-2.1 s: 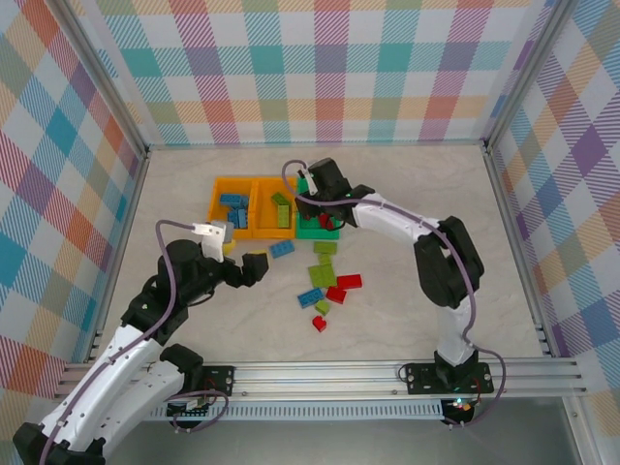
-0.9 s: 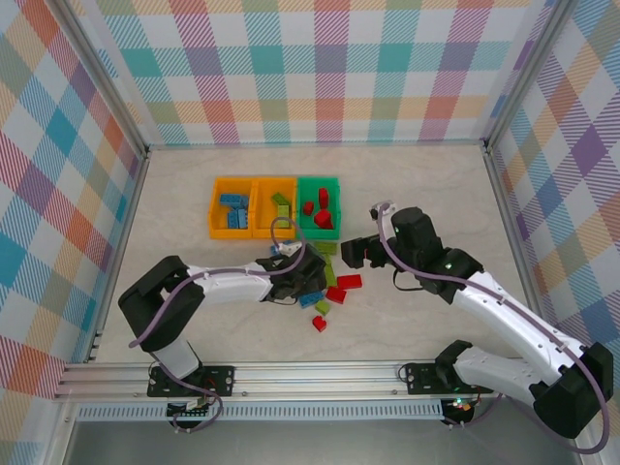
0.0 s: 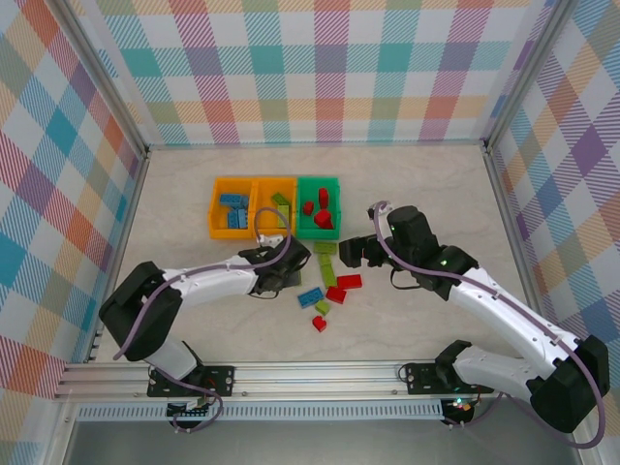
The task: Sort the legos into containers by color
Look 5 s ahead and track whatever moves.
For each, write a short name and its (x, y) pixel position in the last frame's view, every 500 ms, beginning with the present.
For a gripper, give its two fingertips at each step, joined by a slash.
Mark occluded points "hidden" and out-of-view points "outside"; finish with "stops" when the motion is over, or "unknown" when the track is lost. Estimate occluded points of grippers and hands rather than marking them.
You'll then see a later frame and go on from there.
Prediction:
long red lego brick: (349, 282) (349, 282) (349, 282) (349, 282) (349, 282) (349, 282) (349, 282) (353, 282) (354, 282) (354, 285) (360, 294)
robot's left gripper: (278, 274)/(284, 273) (285, 274)/(289, 273) (284, 272)/(284, 272) (260, 195)/(260, 195) (264, 182)/(277, 180) (254, 209)/(271, 225) (259, 263)/(269, 299) (263, 264)/(272, 302) stops
robot's right gripper: (342, 246)/(374, 238) (342, 246)/(373, 239) (340, 253)/(370, 245) (337, 280)/(366, 273) (339, 276)/(368, 270) (339, 279)/(370, 276) (340, 279)/(361, 277) (340, 277)/(365, 275) (343, 278)/(367, 276) (342, 280)/(366, 278) (346, 288)/(372, 285)

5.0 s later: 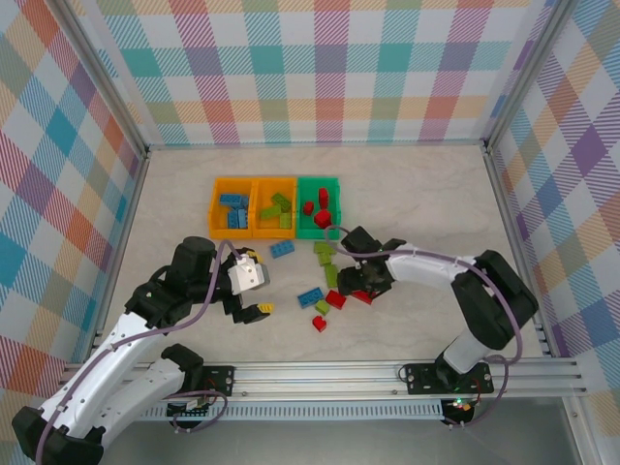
long red lego brick: (360, 294) (355, 278) (349, 261) (343, 246) (333, 229) (323, 212) (317, 201) stops
blue lego brick: (282, 249) (282, 249) (282, 249) (282, 249) hidden hidden hidden hidden hidden hidden (232, 199)
robot's left gripper: (263, 264)/(272, 303) (263, 265)/(273, 304) (264, 265)/(273, 305) (263, 266)/(273, 305) (248, 239)/(275, 262) (243, 257)/(272, 242) (263, 256)/(292, 244) (270, 252)/(293, 244) (264, 252)/(283, 244) (215, 198)/(230, 185) (215, 196)/(238, 178)
robot's right gripper: (346, 288)/(371, 284) (351, 302)/(375, 295) (362, 296)/(372, 293) (322, 219)/(331, 217) (304, 194)/(320, 190) (326, 228)/(356, 218) (339, 253)/(369, 244) (341, 254)/(372, 245) (337, 270)/(365, 262) (337, 268)/(366, 260) (340, 261)/(371, 255)

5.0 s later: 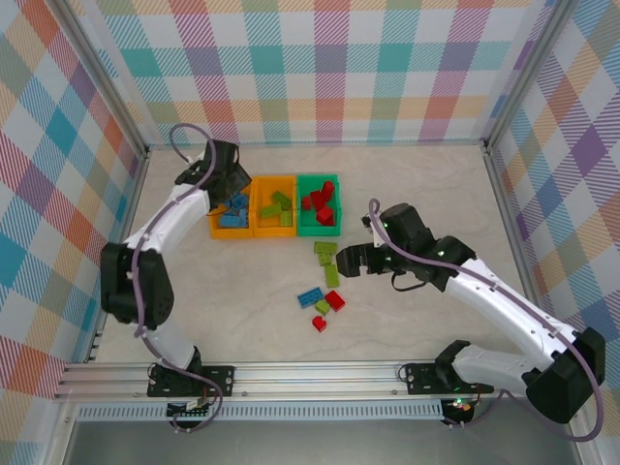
long green lego brick: (331, 276) (331, 276) (331, 274) (331, 264) hidden (271, 202) stops
blue lego brick: (311, 297) (311, 297) (311, 297) (311, 297) (311, 297) (311, 297) (311, 297) (311, 297) (311, 297) (314, 297) (313, 282)
robot's left gripper: (215, 195)/(238, 178) (239, 210)/(271, 224) (249, 270)/(264, 309) (251, 280)/(262, 319) (243, 269)/(260, 306) (245, 263)/(267, 293) (282, 273)/(291, 311) (298, 283)/(305, 316) (312, 289)/(317, 310) (304, 295)/(306, 308) (304, 286)/(307, 295)
robot's right gripper: (340, 261)/(371, 255) (328, 263)/(357, 263) (325, 278)/(341, 275) (321, 249)/(331, 247) (268, 193)/(277, 190) (266, 198)/(283, 189) (320, 251)/(349, 231) (336, 270)/(366, 256) (343, 269)/(375, 256) (345, 266)/(378, 254) (351, 274)/(383, 261)

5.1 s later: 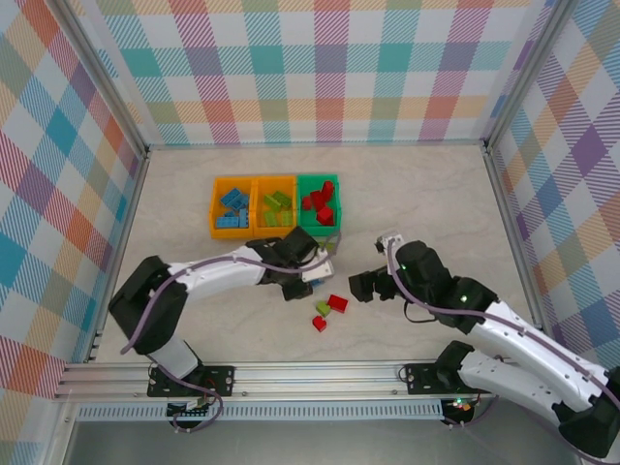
blue lego brick: (313, 280) (245, 202) hidden (236, 208) stops
small green lego brick: hidden (325, 259) (325, 259) hidden hidden hidden hidden (266, 221) stops
robot's left gripper: (303, 280)/(305, 288) (240, 208)/(251, 210) (228, 201)/(247, 202) (267, 238)/(281, 264) (269, 293)/(272, 334) (268, 286)/(274, 326) (253, 267)/(272, 302) (253, 256)/(282, 281) (296, 256)/(322, 280) (286, 288)/(284, 329) (282, 296)/(280, 336)
robot's right gripper: (352, 278)/(383, 265) (345, 293)/(373, 279) (345, 290)/(374, 277) (323, 259)/(347, 255) (318, 257)/(332, 254) (313, 244)/(321, 243) (273, 203)/(285, 200) (282, 204)/(299, 198) (341, 264)/(364, 252) (335, 319)/(356, 305) (335, 308)/(347, 299)

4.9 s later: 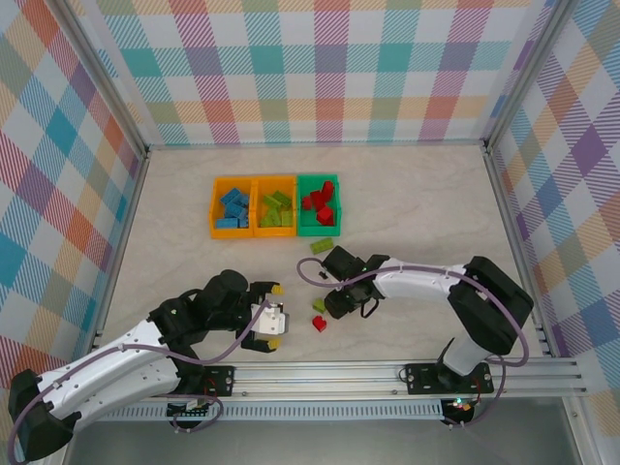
long green lego brick: (322, 246) (322, 246) (322, 246) (322, 246) hidden (322, 246) (314, 260) (311, 268) hidden hidden hidden
robot's left gripper: (283, 296)/(280, 336) (287, 281)/(293, 322) (281, 256)/(306, 284) (286, 256)/(319, 260) (296, 252)/(326, 245) (296, 250)/(318, 246) (290, 268)/(310, 267) (294, 252)/(327, 259) (301, 264)/(323, 270) (297, 259)/(316, 263) (260, 191)/(281, 187)
robot's right gripper: (334, 308)/(347, 299) (329, 283)/(337, 278) (312, 198)/(322, 195) (312, 192)/(337, 188) (359, 224)/(393, 218) (366, 228)/(401, 224) (365, 227)/(399, 225) (366, 226)/(401, 224) (368, 229)/(403, 226) (368, 232)/(402, 230) (345, 272)/(373, 262)

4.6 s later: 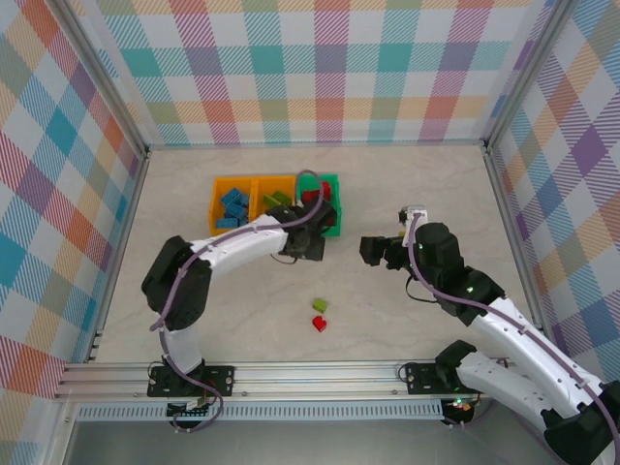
small green lego brick: (320, 305) (320, 305) (320, 305) (320, 305) hidden hidden hidden hidden (281, 206) stops
robot's left gripper: (292, 247)/(313, 251) (260, 190)/(282, 186) (258, 185)/(288, 180) (233, 230)/(260, 254) (241, 279)/(256, 317) (246, 276)/(262, 312) (239, 262)/(266, 281) (217, 270)/(239, 260) (257, 301)/(276, 288) (296, 327)/(320, 319) (308, 326)/(324, 321)
robot's right gripper: (364, 238)/(397, 234) (345, 273)/(372, 262) (340, 277)/(368, 267) (311, 312)/(333, 298) (315, 305)/(324, 298) (310, 278)/(316, 274) (279, 205)/(285, 201) (269, 193)/(282, 185) (315, 225)/(339, 211) (351, 276)/(381, 269) (361, 298)/(390, 297)

